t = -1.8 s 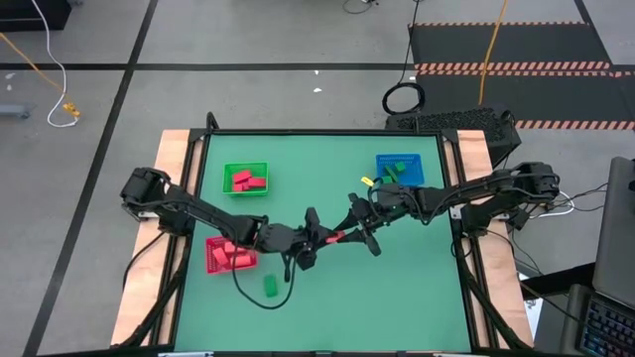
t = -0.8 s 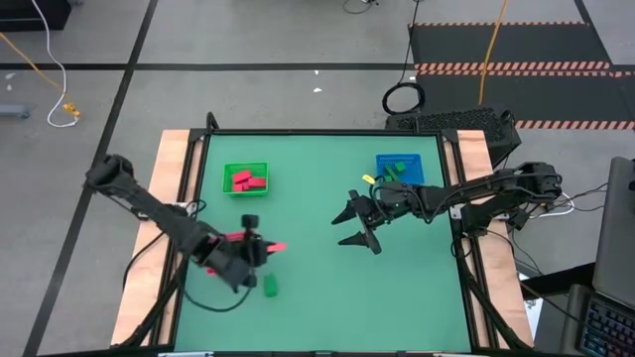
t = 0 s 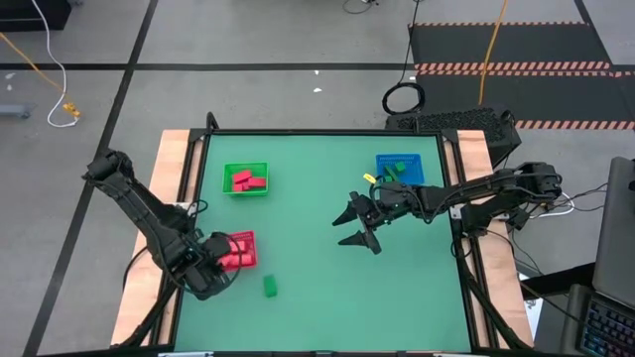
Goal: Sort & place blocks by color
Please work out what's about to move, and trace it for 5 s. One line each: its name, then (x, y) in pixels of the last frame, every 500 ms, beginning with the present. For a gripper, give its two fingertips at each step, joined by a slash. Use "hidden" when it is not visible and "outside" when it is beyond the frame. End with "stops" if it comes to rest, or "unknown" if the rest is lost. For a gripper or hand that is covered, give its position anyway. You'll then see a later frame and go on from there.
green block: (270, 286) (270, 286) (270, 286) (270, 286) (270, 286) hidden hidden hidden (319, 200) stops
robot's left gripper: (219, 257)/(224, 267) (233, 254)/(239, 269) (268, 279)/(261, 292) (275, 276)/(261, 287) (280, 287)/(266, 293) (277, 289)/(265, 293) (278, 289)/(271, 293) (318, 259)/(313, 267) (322, 200)/(323, 208) (319, 187)/(319, 195) (324, 187)/(324, 195)
robot's right gripper: (338, 243)/(333, 226) (338, 243)/(333, 226) (338, 244)/(333, 226) (340, 245)/(336, 228) (341, 245)/(335, 227) (341, 245)/(335, 227) (341, 245)/(335, 227) (344, 250)/(335, 234) (334, 214)/(336, 199) (321, 199)/(325, 189) (317, 192)/(322, 183)

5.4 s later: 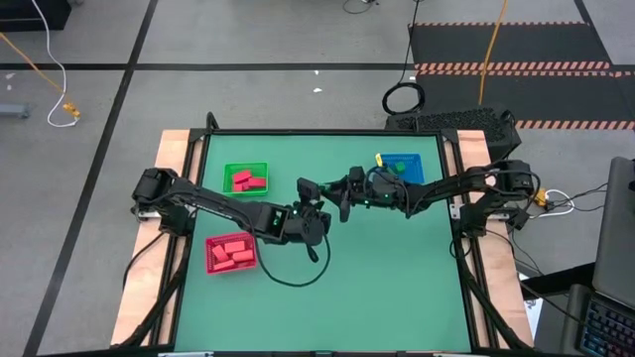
green block: (317, 196) (347, 177) (396, 172) (406, 175) stops
robot's left gripper: (324, 186)/(324, 199) (307, 172)/(310, 190) (307, 190)/(310, 206) (331, 196)/(334, 212) (354, 196)/(356, 212) (325, 173)/(327, 188) (271, 175)/(273, 189) (259, 192)/(259, 200) (261, 205)/(261, 206) (261, 216)/(261, 216) (257, 211)/(257, 211)
robot's right gripper: (319, 191)/(320, 187) (342, 180)/(345, 176) (389, 171)/(393, 168) (396, 168)/(406, 162) (385, 176)/(396, 165) (375, 204)/(375, 190) (377, 199)/(377, 189) (383, 205)/(383, 201) (388, 213)/(388, 213) (393, 217)/(393, 217) (394, 218)/(394, 218)

